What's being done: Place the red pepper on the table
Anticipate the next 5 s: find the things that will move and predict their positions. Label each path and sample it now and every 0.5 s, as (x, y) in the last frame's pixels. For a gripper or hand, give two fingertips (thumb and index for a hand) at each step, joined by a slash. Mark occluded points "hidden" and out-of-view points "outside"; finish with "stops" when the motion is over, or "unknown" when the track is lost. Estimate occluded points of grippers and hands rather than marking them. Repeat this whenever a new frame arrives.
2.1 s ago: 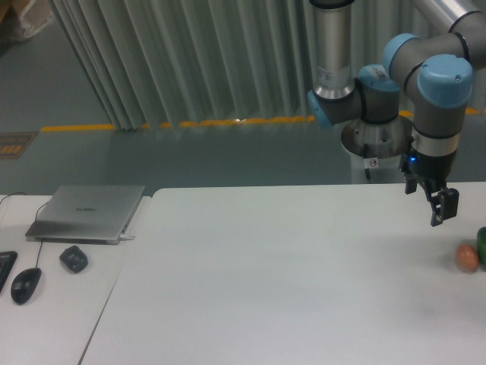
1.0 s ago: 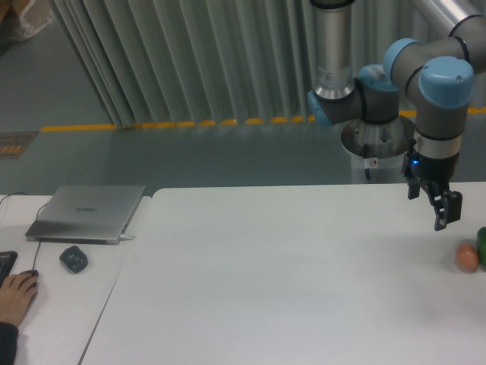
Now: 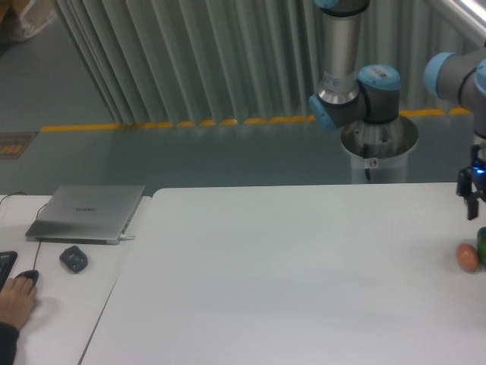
human hand: (8, 282)/(21, 278) (11, 286)/(23, 277) (15, 292)/(32, 279) (13, 294)/(28, 281) (11, 294)/(25, 281) outside outside outside (8, 288)/(22, 278) stops
gripper: outside/(468, 215) outside outside outside outside outside outside outside outside outside outside

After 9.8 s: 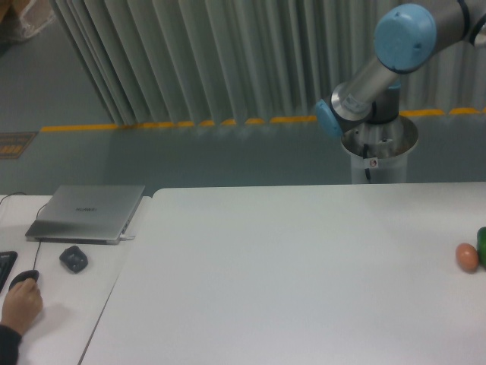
red bell pepper: hidden hidden (481, 313) (466, 300) (446, 284) (443, 290) (433, 299) stops
gripper: outside outside outside/(482, 295) (480, 289)/(452, 286) (456, 279)/(433, 271) (453, 286)/(432, 276) (443, 296)/(422, 285) (453, 298)/(416, 280) (451, 270)/(428, 242) (441, 250)/(422, 221) (436, 236)/(417, 207)

